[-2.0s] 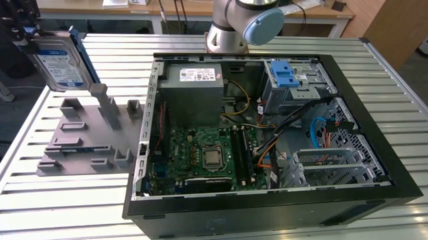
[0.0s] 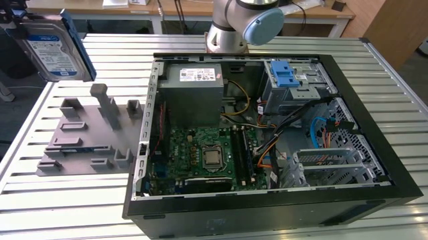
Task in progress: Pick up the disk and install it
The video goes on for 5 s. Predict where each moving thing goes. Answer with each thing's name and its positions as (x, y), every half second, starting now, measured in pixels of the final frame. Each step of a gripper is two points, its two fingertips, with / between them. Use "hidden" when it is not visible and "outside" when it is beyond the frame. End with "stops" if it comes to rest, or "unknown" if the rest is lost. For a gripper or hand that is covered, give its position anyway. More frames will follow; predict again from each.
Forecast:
hard disk in blue caddy: (56, 47) (53, 43) (50, 39) (48, 35) (45, 30) (42, 26) (39, 21) (38, 21) (36, 21) (34, 25) (33, 28)
gripper: (29, 30)/(22, 38) (25, 26)/(18, 34) (23, 22)/(16, 30) (20, 17)/(13, 25) (16, 12)/(8, 19) (11, 3)/(3, 11) outside outside outside outside outside

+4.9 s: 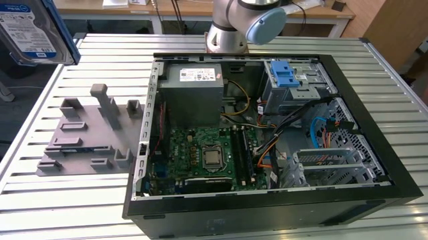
hard disk in blue caddy: (32, 27) (37, 29) (42, 30) (48, 31) (58, 32) (67, 32) (76, 32) (84, 32) (89, 31) (94, 29) (100, 27)
gripper: outside outside (4, 3)/outside (12, 4)/(2, 13) (20, 5)/(11, 13) (31, 5)/(22, 14) (45, 5)/(37, 14) (57, 6)/(50, 14) (63, 5)/(56, 14) (67, 2)/(61, 11) outside/(66, 8)

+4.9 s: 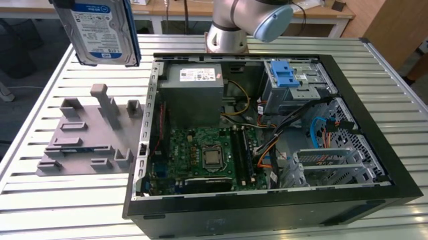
hard disk in blue caddy: (98, 27) (107, 28) (115, 28) (121, 29) (127, 30) (133, 31) (135, 33) (136, 35) (138, 37) (141, 38) (145, 39)
gripper: outside/(65, 8) outside/(74, 8) outside/(85, 8) (100, 1)/(95, 9) (108, 2)/(103, 10) (111, 3)/(107, 12) (112, 5)/(108, 14) (112, 7)/(108, 17) (114, 9)/(110, 18) (118, 10)/(113, 20) (122, 11)/(118, 20)

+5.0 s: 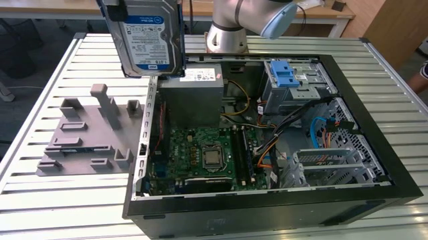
hard disk in blue caddy: (145, 39) (154, 39) (163, 39) (171, 40) (178, 41) (186, 41) (192, 43) (196, 45) (201, 48) (205, 49) (209, 50)
gripper: (122, 11)/(118, 20) (129, 12)/(126, 21) (139, 12)/(135, 22) (148, 13)/(145, 22) (156, 13)/(153, 23) (163, 14)/(162, 24) (168, 16)/(167, 26) (172, 18)/(171, 28) (177, 21)/(176, 31) (181, 22)/(180, 33) (185, 23)/(184, 34)

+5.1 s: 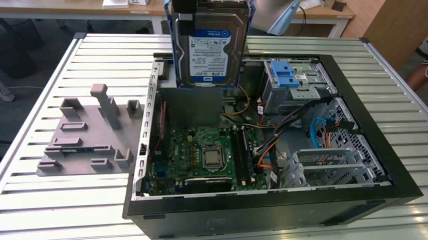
hard disk in blue caddy: (210, 50) (214, 52) (218, 53) (222, 53) (226, 54) (230, 55) (233, 55) (237, 56) (241, 57) (245, 58) (249, 58)
gripper: (186, 24)/(185, 34) (190, 25)/(190, 35) (194, 26)/(194, 37) (198, 27)/(198, 37) (202, 27)/(202, 38) (205, 28)/(205, 39) (209, 28)/(209, 39) (212, 29)/(213, 40) (216, 29)/(217, 40) (220, 30)/(221, 41) (224, 30)/(226, 41)

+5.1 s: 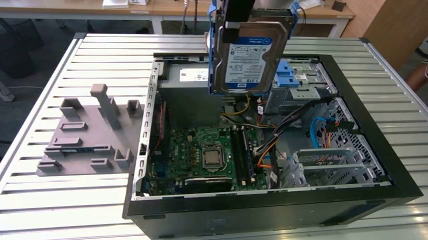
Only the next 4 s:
hard disk in blue caddy: (250, 58) (253, 60) (255, 62) (257, 65) (260, 68) (265, 72) (274, 74) (277, 79) (279, 83)
gripper: (225, 31)/(227, 42) (229, 31)/(231, 42) (231, 33)/(233, 45) (232, 37)/(234, 49) (234, 41)/(236, 53) (238, 45)/(241, 58) (247, 47)/(250, 60) (251, 53)/(254, 66) (253, 57)/(256, 71)

